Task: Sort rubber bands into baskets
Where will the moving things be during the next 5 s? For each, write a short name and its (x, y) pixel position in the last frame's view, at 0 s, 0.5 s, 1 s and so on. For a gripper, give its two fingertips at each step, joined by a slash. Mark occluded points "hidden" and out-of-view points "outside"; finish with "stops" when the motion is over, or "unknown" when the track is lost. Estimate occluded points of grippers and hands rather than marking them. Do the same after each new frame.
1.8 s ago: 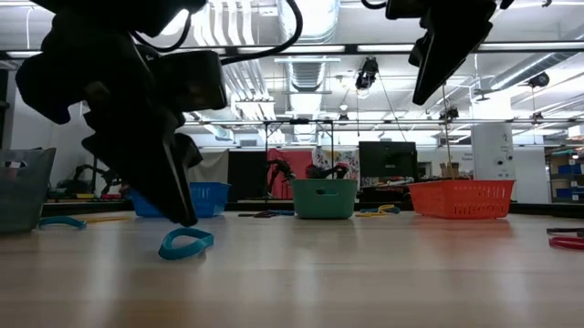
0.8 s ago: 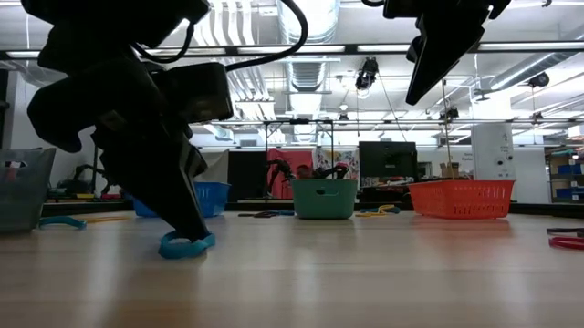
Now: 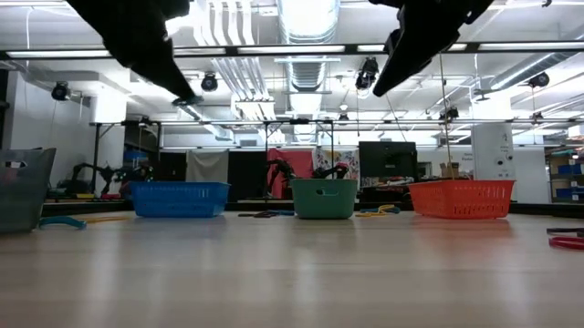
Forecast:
blue rubber band: (186, 103) (185, 135) (183, 165) (182, 180) hidden hidden hidden hidden hidden hidden hidden
robot's left gripper: (193, 100)/(193, 100) (172, 144)/(172, 144) (182, 156)/(182, 156) (185, 172)/(185, 172) (187, 173)/(187, 173) (189, 176)/(189, 176) (193, 175)/(193, 175) (194, 173)/(194, 176) (197, 166)/(197, 170) (198, 150)/(200, 152) (199, 150)/(199, 150)
robot's right gripper: (380, 87)/(376, 92) (354, 74)/(353, 76) (339, 76)/(340, 77) (334, 89)/(337, 89) (324, 84)/(327, 83) (330, 101)/(335, 101) (333, 108)/(338, 109) stops

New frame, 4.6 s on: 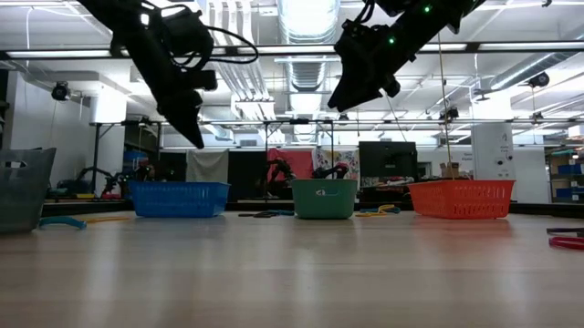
robot's left gripper: (199, 145)/(201, 147) (199, 151)/(199, 151) (176, 144)/(176, 144) (133, 154)/(133, 154) (112, 178)/(112, 178) (114, 194)/(115, 194) (111, 206)/(113, 207) (103, 217)/(106, 219) (108, 220)/(108, 220) (118, 217)/(118, 217) (116, 207)/(116, 207)
robot's right gripper: (330, 106)/(338, 108) (332, 108)/(339, 110) (333, 109)/(339, 110) (334, 111)/(340, 112) (334, 114)/(339, 116) (334, 113)/(339, 115) (334, 113)/(339, 115) (334, 113)/(339, 115) (334, 113)/(339, 116) (337, 119)/(342, 121) (337, 119)/(342, 121)

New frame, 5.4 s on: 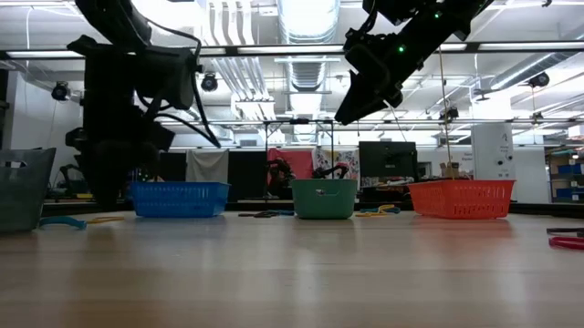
yellow rubber band: (101, 220) (101, 220) (101, 219) (105, 218) (129, 220) (129, 220) (129, 221) (129, 221) (132, 219) (154, 205) (205, 171)
robot's left gripper: (103, 207)/(107, 210) (102, 214)/(106, 218) (101, 221)/(104, 223) (118, 221)/(118, 221) (148, 204)/(148, 204) (146, 190)/(146, 190) (132, 204)/(135, 204) (124, 229)/(127, 232) (129, 225)/(129, 225) (166, 192)/(166, 192) (209, 144)/(209, 144)
robot's right gripper: (337, 119)/(342, 121) (337, 119)/(342, 121) (337, 119)/(342, 121) (337, 119)/(342, 121) (337, 120)/(342, 122) (335, 118)/(340, 121) (335, 118)/(340, 121) (334, 117)/(339, 120) (334, 117)/(339, 120) (334, 116)/(339, 119) (323, 107)/(327, 111)

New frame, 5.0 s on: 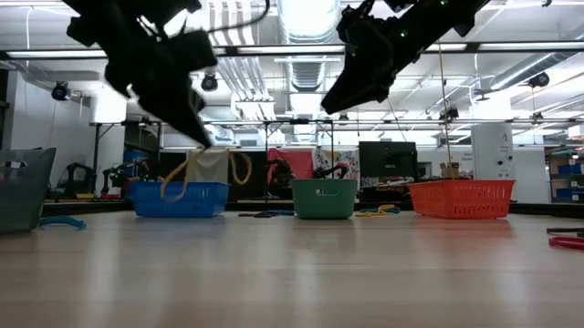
yellow rubber band: (205, 171) (243, 113) (247, 118) (250, 215) (250, 220) (250, 222) (251, 222) (252, 222) (254, 218) (258, 194) (262, 175)
robot's left gripper: (209, 144)/(209, 144) (241, 89)/(241, 89) (245, 93)/(245, 93) (246, 93)/(246, 93) (221, 132)/(221, 132) (236, 160)/(236, 158) (247, 210)/(247, 212) (245, 234)/(245, 236) (249, 213)/(249, 213) (262, 184)/(262, 184) (269, 119)/(269, 119)
robot's right gripper: (323, 107)/(327, 111) (284, 87)/(287, 94) (259, 89)/(265, 101) (250, 108)/(254, 112) (291, 146)/(291, 146) (330, 115)/(330, 115) (338, 109)/(338, 109) (335, 108)/(335, 109) (332, 103)/(332, 103) (315, 109)/(316, 112) (275, 141)/(280, 143)

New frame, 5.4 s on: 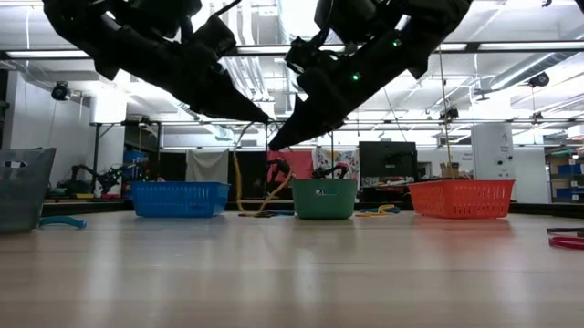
yellow rubber band: (263, 170) (278, 186) (290, 169) (300, 170) (309, 175) (318, 179) hidden hidden hidden hidden hidden
robot's left gripper: (266, 117)/(266, 117) (263, 115)/(264, 115) (244, 93)/(246, 90) (241, 104)/(242, 101) (241, 104)/(243, 102) (241, 104)/(243, 102) (238, 111)/(238, 109) (239, 109)/(240, 107) (239, 110)/(239, 108) (239, 109)/(239, 109) (214, 117)/(211, 120)
robot's right gripper: (271, 148)/(272, 148) (276, 145)/(276, 145) (299, 114)/(299, 114) (325, 147)/(325, 147) (319, 164)/(319, 164) (314, 166)/(316, 166) (336, 131)/(340, 138) (385, 97)/(387, 109) (496, 140)/(502, 145) (523, 191)/(532, 192) (555, 204)/(566, 203)

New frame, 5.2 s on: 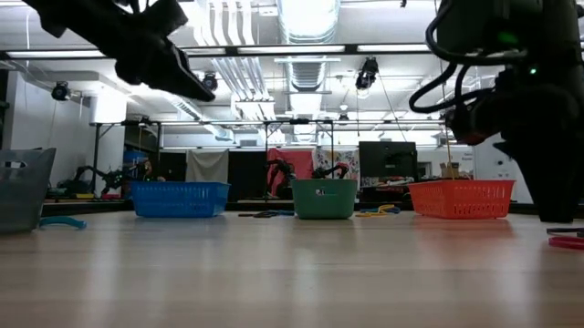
black rubber band: (567, 231) (567, 231) (529, 219) (412, 182) (339, 150) (297, 117) (279, 105) (275, 113) (263, 116) (177, 101) (70, 80)
robot's left gripper: (212, 97)/(210, 99) (211, 85)/(208, 85) (212, 80)/(205, 76) (237, 82)/(230, 77) (242, 96)/(234, 90) (251, 85)/(243, 76) (277, 73)/(271, 63) (294, 91)/(292, 87) (279, 86)/(279, 86) (192, 66)/(192, 66) (30, 47)/(30, 47)
robot's right gripper: (553, 222)/(565, 221) (568, 252)/(570, 251) (500, 205)/(500, 205) (374, 126)/(374, 126) (325, 95)/(325, 95) (297, 52)/(297, 52) (279, 47)/(279, 47) (277, 49)/(277, 50) (280, 57)/(281, 59) (290, 50)/(293, 62) (290, 57)/(294, 68)

